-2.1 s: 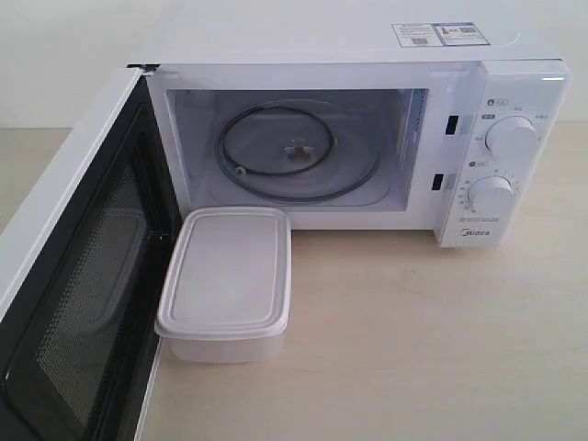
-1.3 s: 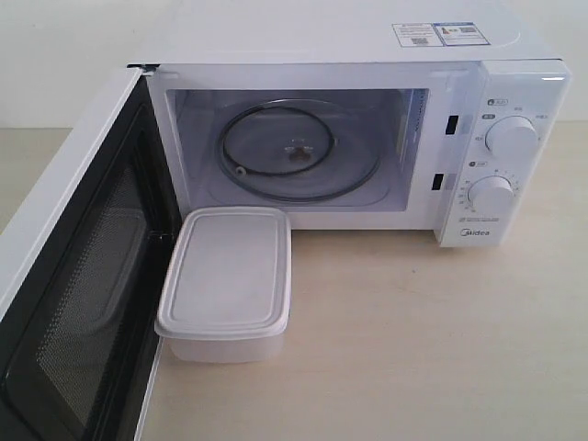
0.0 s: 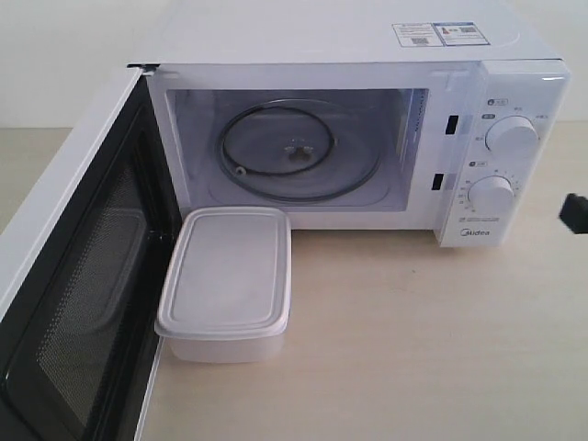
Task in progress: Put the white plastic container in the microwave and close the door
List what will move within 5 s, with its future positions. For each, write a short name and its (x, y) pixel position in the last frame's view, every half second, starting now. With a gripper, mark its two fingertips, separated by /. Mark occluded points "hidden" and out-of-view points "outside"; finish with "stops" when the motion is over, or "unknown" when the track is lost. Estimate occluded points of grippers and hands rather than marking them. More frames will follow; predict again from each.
white plastic container: (227, 283) (227, 283) (227, 283) (227, 283) (227, 283) (227, 283) (227, 283) (225, 284) (223, 281) (229, 261) (242, 243)
robot's right gripper: outside (467, 232)/(467, 232) (384, 240)/(384, 240) (323, 251)/(323, 251) (311, 271)/(311, 271) (293, 269)/(304, 287) (276, 265)/(292, 283) (268, 276)/(284, 294) (274, 281)/(279, 287) (283, 248)/(290, 252) (292, 234)/(298, 238)

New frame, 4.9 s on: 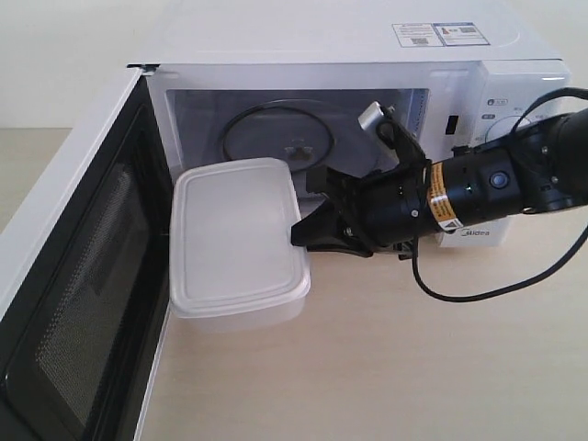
white plastic container: (239, 244) (253, 239) (285, 182) (296, 156) (291, 150) (289, 145) (293, 143) (298, 142) (299, 141) (300, 145) (303, 148)
robot's right gripper: (290, 235)/(296, 239) (306, 239)/(312, 245) (348, 197)/(351, 205) (351, 176)/(353, 184) (332, 177)/(335, 185) (315, 170)/(317, 178) (313, 148)/(315, 156) (315, 153)/(317, 161) (314, 152)/(316, 160) (311, 130)/(321, 168) (289, 150)/(308, 186)

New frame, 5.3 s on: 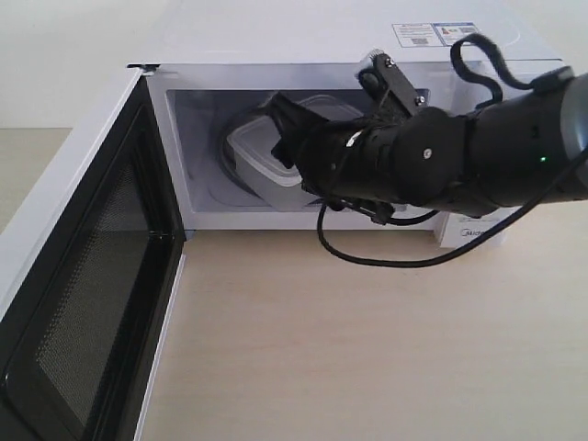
robot's right gripper: (274, 150)/(305, 178) (281, 273)/(285, 272) (282, 242)/(282, 242) (299, 205)/(300, 205) (294, 199)/(294, 199) (290, 179)/(290, 179) (269, 198)/(269, 198) (362, 243)/(362, 242) (384, 230)/(384, 230) (382, 241)/(382, 241) (381, 246)/(381, 246)

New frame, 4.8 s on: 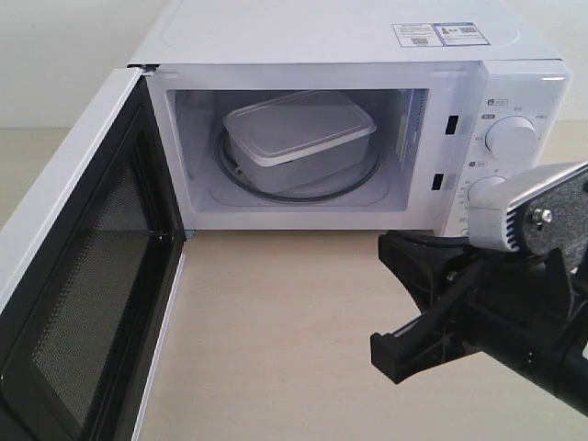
microwave door: (85, 283) (84, 282) (84, 282) (84, 282) (84, 282) (84, 282) (89, 284) (176, 265) (287, 233) (295, 212) (302, 189)
robot's left gripper: outside outside outside outside outside outside outside/(4, 224) (119, 236)/(121, 236) (211, 163)/(214, 163) (221, 156)/(224, 156) (220, 150)/(223, 150)
robot's right gripper: (382, 242)/(382, 242) (381, 247)/(381, 247) (381, 247)/(381, 247) (381, 249)/(381, 249) (381, 249)/(381, 249) (381, 249)/(381, 249) (399, 260)/(399, 260) (521, 153)/(522, 153) (439, 129)/(439, 129) (331, 181)/(331, 180) (367, 159)/(367, 159)

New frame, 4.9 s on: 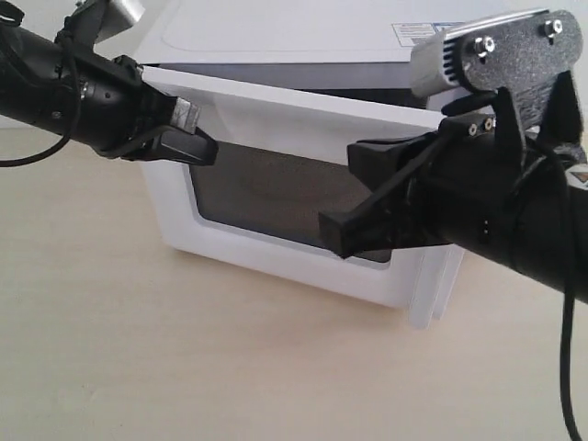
microwave door: (301, 190) (303, 182) (303, 175) (303, 169) (303, 163) (303, 158) stops
robot's left gripper: (222, 157)/(225, 158) (185, 98)/(188, 99) (126, 95)/(129, 96) (56, 117)/(60, 118) outside/(1, 136) outside outside stops
robot's right gripper: (354, 154)/(355, 154) (405, 148)/(405, 148) (412, 162)/(412, 162) (405, 128)/(405, 128) (411, 124)/(411, 124) (405, 114)/(405, 114) (444, 160)/(444, 160) (471, 132)/(471, 132) (481, 119)/(481, 119) outside outside

